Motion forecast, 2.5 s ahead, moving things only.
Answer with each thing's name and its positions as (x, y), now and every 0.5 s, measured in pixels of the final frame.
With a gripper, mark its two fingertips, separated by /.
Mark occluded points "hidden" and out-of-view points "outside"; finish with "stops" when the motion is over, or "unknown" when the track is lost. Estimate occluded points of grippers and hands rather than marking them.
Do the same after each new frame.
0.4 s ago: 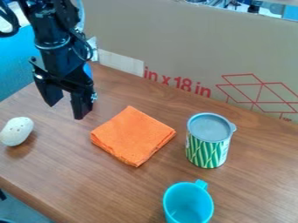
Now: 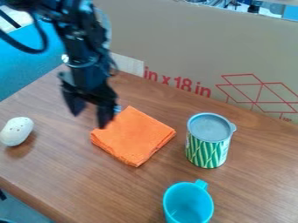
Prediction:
folded orange cloth: (133, 135) (133, 135) (132, 135) (113, 140) (93, 144) (78, 148)
black robot gripper: (76, 115)/(101, 128) (103, 118)/(128, 131) (111, 131)/(137, 141) (89, 132)/(116, 143) (66, 133)/(94, 145) (48, 134)/(77, 147)

